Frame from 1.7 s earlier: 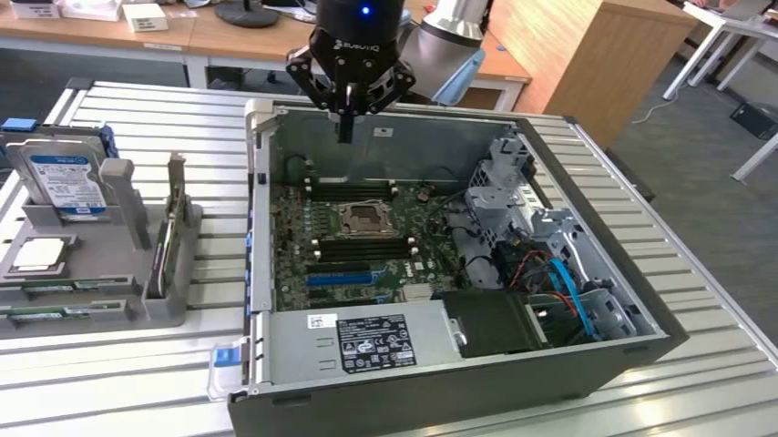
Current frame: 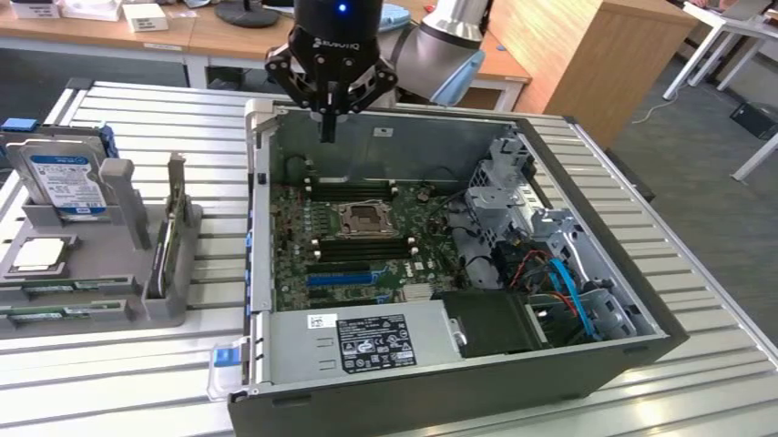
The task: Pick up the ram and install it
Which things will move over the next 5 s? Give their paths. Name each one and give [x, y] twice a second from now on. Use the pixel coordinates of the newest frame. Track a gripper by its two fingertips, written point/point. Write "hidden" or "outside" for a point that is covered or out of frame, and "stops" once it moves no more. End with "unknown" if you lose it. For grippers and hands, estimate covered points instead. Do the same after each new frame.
black two-finger gripper: [325, 142]/[332, 142] [316, 142]/[324, 142] [308, 142]/[315, 142] [297, 142]/[304, 142] [286, 141]/[293, 141] [272, 141]/[279, 141] [257, 141]/[264, 141] [241, 140]/[249, 140] [225, 140]/[233, 140] [209, 140]/[217, 140] [192, 139]/[200, 139]

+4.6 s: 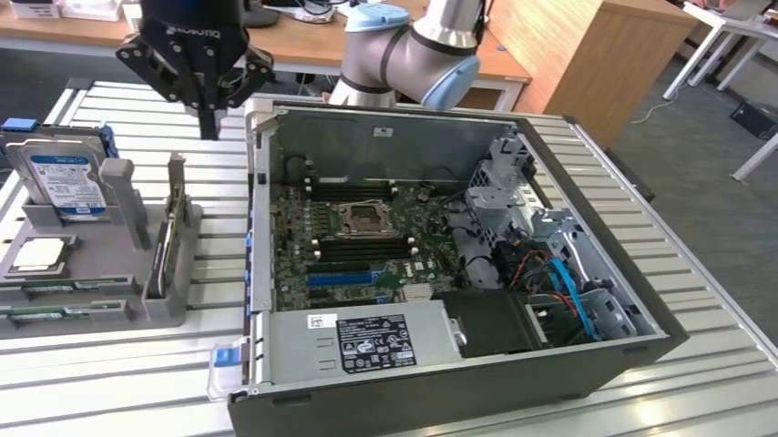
black two-finger gripper: [205, 140]/[214, 140] [188, 139]/[197, 139] [171, 138]/[180, 138] [154, 138]/[163, 138] [137, 138]/[145, 138] [115, 137]/[124, 137] [99, 136]/[108, 136] [82, 136]/[92, 136] [64, 136]/[74, 136] [54, 135]/[64, 135] [43, 135]/[53, 135]

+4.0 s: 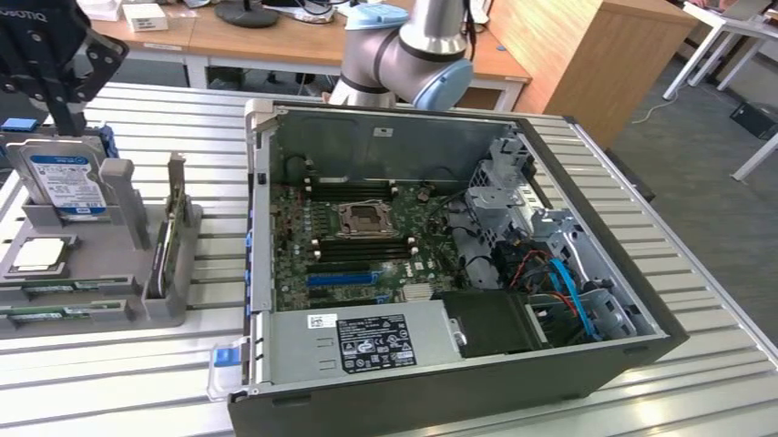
black two-finger gripper: [64, 136]/[74, 136] [54, 135]/[64, 135] [43, 135]/[53, 135] [33, 134]/[42, 134] [22, 134]/[32, 134] [17, 138]/[26, 138] [11, 143]/[21, 143] [6, 147]/[16, 147] [4, 149]/[14, 149] stops

